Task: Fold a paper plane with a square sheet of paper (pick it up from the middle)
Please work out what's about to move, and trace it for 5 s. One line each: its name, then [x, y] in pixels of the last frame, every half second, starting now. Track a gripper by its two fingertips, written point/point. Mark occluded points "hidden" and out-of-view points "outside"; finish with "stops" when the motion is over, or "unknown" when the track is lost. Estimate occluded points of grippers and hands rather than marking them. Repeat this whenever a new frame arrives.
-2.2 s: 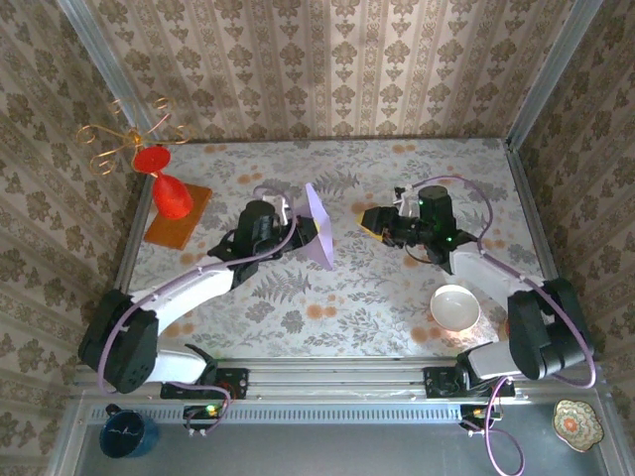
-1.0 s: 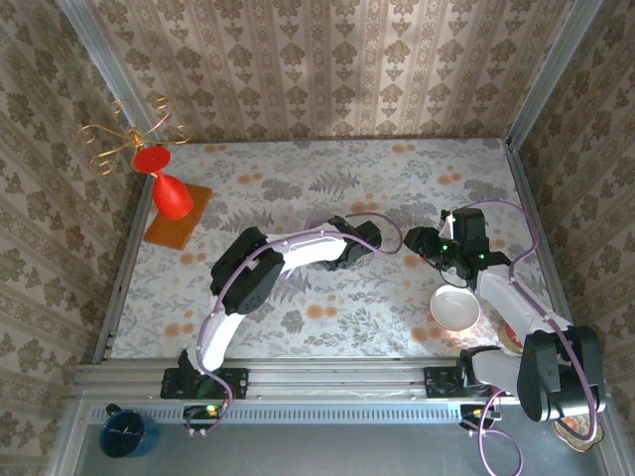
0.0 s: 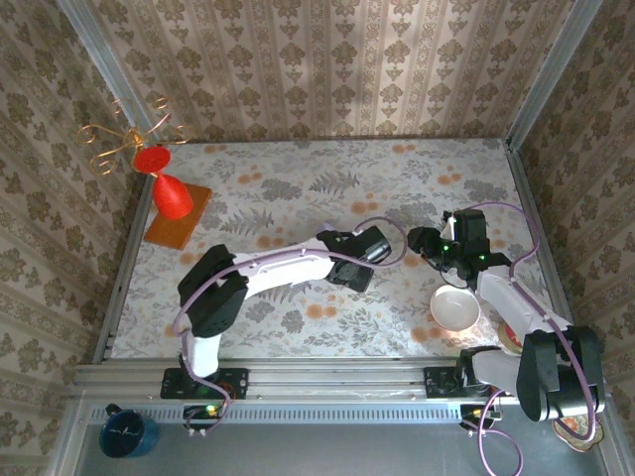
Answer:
purple paper sheet: [319, 253] [322, 252] [322, 252] [320, 254] [320, 255] [319, 255] [317, 255] [316, 257] [321, 248] [335, 248] [339, 249]
robot's left gripper: [345, 272]/[360, 279] [311, 264]/[328, 265] [307, 256]/[322, 255] [305, 262]/[319, 258] [305, 262]/[314, 258] [305, 262]/[314, 258] [304, 262]/[313, 258] [301, 264]/[310, 260] [311, 263]/[325, 264] [321, 268]/[336, 279] [330, 262]/[340, 272]
robot's right gripper: [409, 238]/[420, 247] [406, 235]/[418, 245] [397, 242]/[408, 251] [357, 264]/[369, 271] [331, 267]/[341, 274] [329, 264]/[337, 270] [327, 257]/[332, 262] [332, 261]/[333, 262] [338, 249]/[338, 249] [348, 249]/[348, 250] [353, 252]/[354, 252]

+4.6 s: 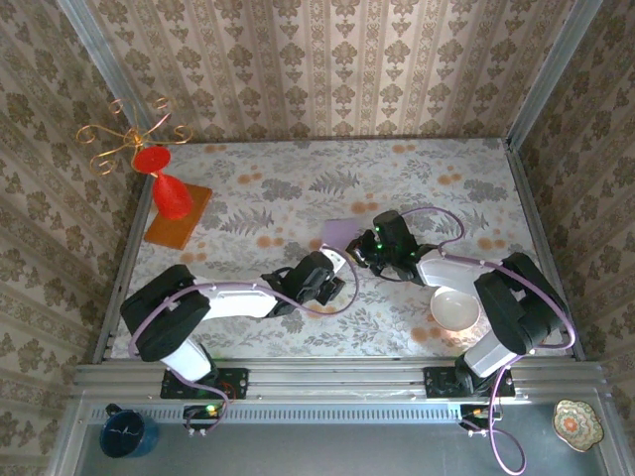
purple paper sheet: [337, 248] [339, 250] [341, 252] [343, 254] [341, 254] [337, 254] [335, 255] [336, 257] stops
robot's right gripper: [349, 249]/[349, 250] [354, 251]/[354, 252] [354, 251]/[355, 252] [361, 244]/[372, 258] [376, 242]/[387, 256] [365, 246]/[381, 256] [343, 252]/[362, 258] stops

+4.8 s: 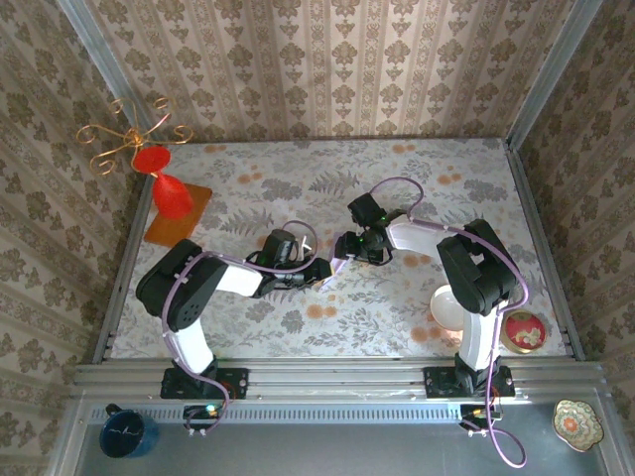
robot's left gripper: [329, 274]/[333, 272] [322, 278]/[328, 276] [322, 284]/[329, 283] [324, 278]/[330, 278] [325, 282]/[327, 282] [325, 284]/[326, 284] [324, 283]/[325, 282] [326, 280]/[326, 280] [319, 280]/[325, 277] [319, 285]/[328, 283] [322, 282]/[328, 283]

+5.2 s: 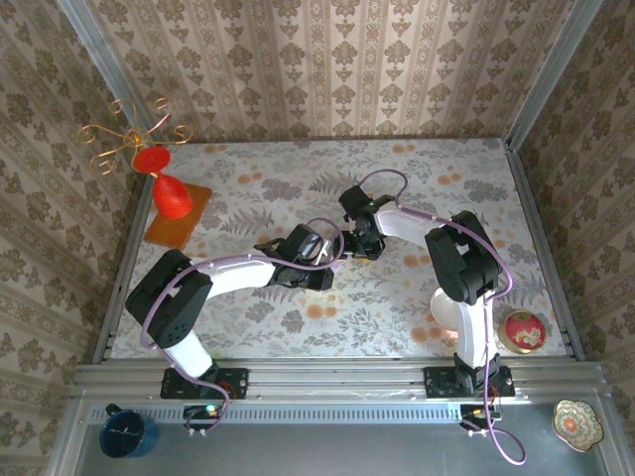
robot's right gripper: [343, 258]/[362, 258] [344, 258]/[362, 258] [344, 258]/[362, 258] [343, 259]/[363, 259] [342, 260]/[363, 259] [342, 259]/[363, 259] [342, 259]/[363, 259] [342, 259]/[363, 259] [345, 255]/[365, 258] [334, 245]/[343, 247] [328, 250]/[333, 251]

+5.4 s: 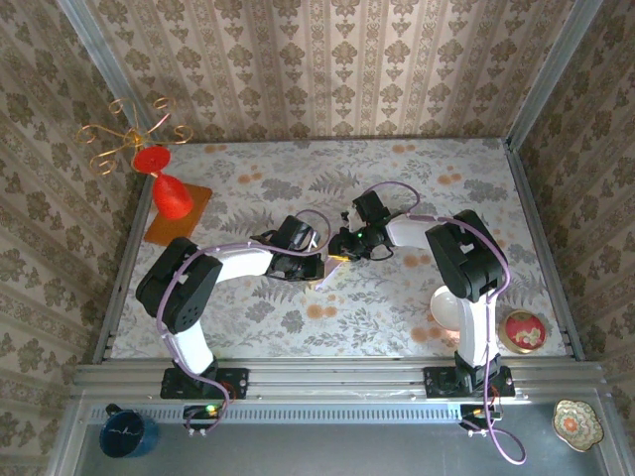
robot's left gripper: [320, 275]/[323, 275] [321, 275]/[322, 275] [321, 275]/[322, 275] [321, 275]/[322, 275] [321, 275]/[322, 275] [326, 269]/[326, 269] [331, 277]/[331, 277] [330, 282]/[331, 282] [330, 284]/[331, 284] [323, 296]/[324, 296] [329, 271]/[329, 271]

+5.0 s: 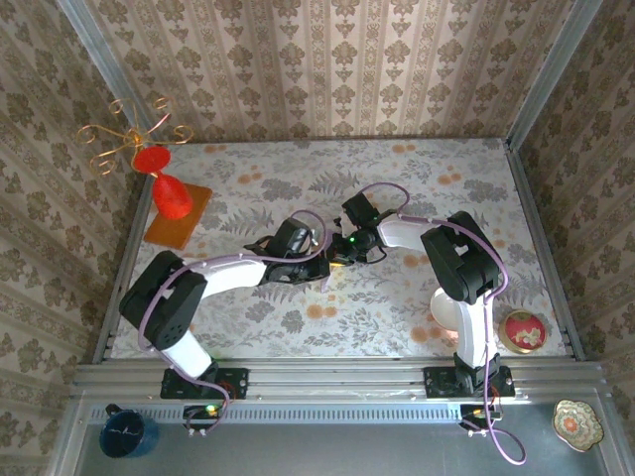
robot's right gripper: [330, 261]/[331, 261] [330, 258]/[331, 258] [332, 241]/[334, 241] [332, 244]/[334, 244] [333, 244]/[334, 244] [335, 240]/[337, 240] [337, 256]/[337, 256] [336, 255]/[337, 255] [360, 223]/[360, 223] [343, 244]/[343, 244] [336, 252]/[337, 252]

